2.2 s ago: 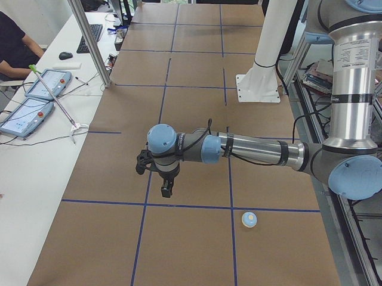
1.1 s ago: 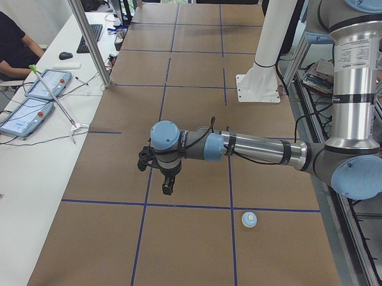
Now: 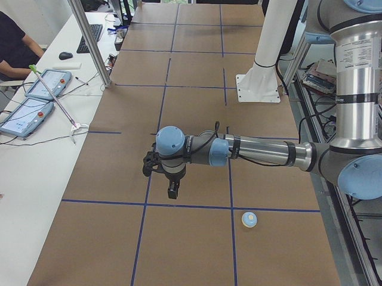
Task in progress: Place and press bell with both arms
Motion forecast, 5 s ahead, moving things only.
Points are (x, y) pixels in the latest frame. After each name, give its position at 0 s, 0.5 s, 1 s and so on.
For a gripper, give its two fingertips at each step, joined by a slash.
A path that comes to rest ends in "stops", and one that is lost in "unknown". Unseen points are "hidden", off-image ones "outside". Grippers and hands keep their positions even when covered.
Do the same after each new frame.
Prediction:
small blue and white bell: (249, 219) (249, 219) (249, 219) (249, 219) (249, 219) (249, 218) (240, 200) (230, 180) (209, 144) (189, 109) (181, 92)
robot's left gripper: (175, 195)/(179, 175) (194, 205)/(196, 185) (220, 218)/(222, 199) (236, 228)/(237, 209) (245, 228)/(247, 209) (249, 230)/(250, 211) (248, 224)/(250, 211) (228, 183)/(230, 172) (202, 146)/(204, 136) (184, 111)/(186, 102) (180, 92)/(181, 85)

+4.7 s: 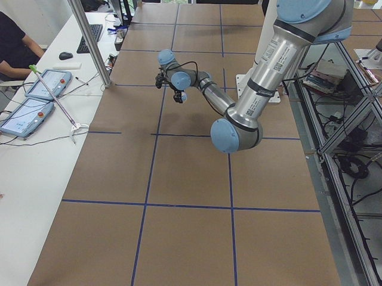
small blue and white bell: (181, 97) (181, 90) (181, 84) (180, 84) (178, 86) (178, 86) (178, 86) hidden hidden hidden hidden
robot's left gripper: (181, 103)/(183, 95) (181, 90)/(182, 83) (181, 87)/(181, 81) (181, 88)/(182, 82) (178, 87)/(179, 78) (170, 78)/(171, 68) (167, 89)/(167, 77) (168, 110)/(171, 97) (169, 123)/(172, 110) stops
robot's right gripper: (204, 2)/outside (204, 3)/outside (204, 3)/outside (204, 3)/outside (204, 3)/outside (200, 2)/outside (185, 14)/(185, 10) (179, 42)/(182, 37) (176, 71)/(179, 67) (180, 80)/(180, 80) (180, 82)/(180, 82)

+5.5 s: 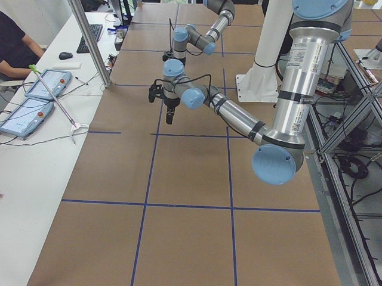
robot's left gripper: (170, 124)/(173, 110) (170, 124)/(173, 110) (170, 128)/(174, 114) (164, 149)/(173, 135) (169, 175)/(179, 159) (183, 199)/(190, 179) (193, 206)/(197, 185) (188, 202)/(191, 181) (185, 196)/(188, 175) stops
robot's right gripper: (180, 83)/(180, 83) (178, 75)/(178, 75) (181, 45)/(182, 45) (186, 24)/(189, 21) (195, 7)/(195, 3) (204, 4)/outside (205, 2)/outside outside outside (205, 1)/outside (206, 4)/outside

